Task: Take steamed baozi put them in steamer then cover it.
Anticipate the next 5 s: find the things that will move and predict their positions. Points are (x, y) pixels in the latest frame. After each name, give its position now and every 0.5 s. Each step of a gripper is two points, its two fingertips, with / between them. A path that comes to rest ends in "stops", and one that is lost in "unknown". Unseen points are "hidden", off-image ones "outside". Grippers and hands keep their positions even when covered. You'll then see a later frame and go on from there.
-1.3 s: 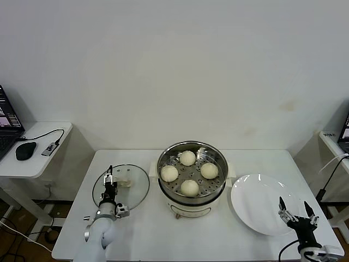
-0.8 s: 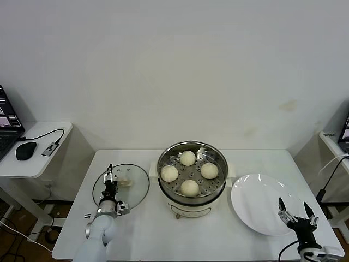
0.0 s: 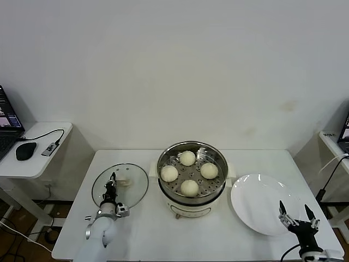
glass lid with cream handle: (120, 187) (116, 189) (107, 185) (104, 175) (124, 168) (155, 163) (185, 161) (196, 163) (193, 167) stops
robot's left gripper: (114, 172)/(115, 174) (111, 173)/(111, 175) (100, 167)/(101, 168) (88, 154)/(89, 156) (115, 150)/(116, 151) (144, 140)/(145, 142) (178, 138)/(178, 140) (190, 140)/(190, 142) (189, 144)/(189, 146) (189, 146)/(189, 147) (189, 148)/(189, 149)
robot's right gripper: (304, 205)/(281, 200) (303, 203)/(280, 199) (301, 199)/(278, 193) (302, 195)/(279, 189) (301, 194)/(277, 189) (301, 196)/(277, 190) (301, 199)/(278, 193) stops

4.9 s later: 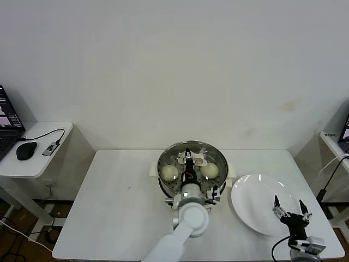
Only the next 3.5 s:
robot's left gripper: (189, 147)/(189, 149) (191, 147)/(192, 154) (191, 145)/(193, 162) (172, 144)/(181, 161) (129, 147)/(150, 159) (111, 186)/(134, 193) (110, 204)/(133, 209) (109, 206)/(132, 211)
robot's right gripper: (300, 200)/(276, 195) (300, 200)/(277, 195) (301, 201)/(277, 195) (298, 199)/(275, 194) (281, 196)/(258, 195) (269, 206)/(247, 206) (268, 211)/(245, 212) (269, 212)/(246, 213)

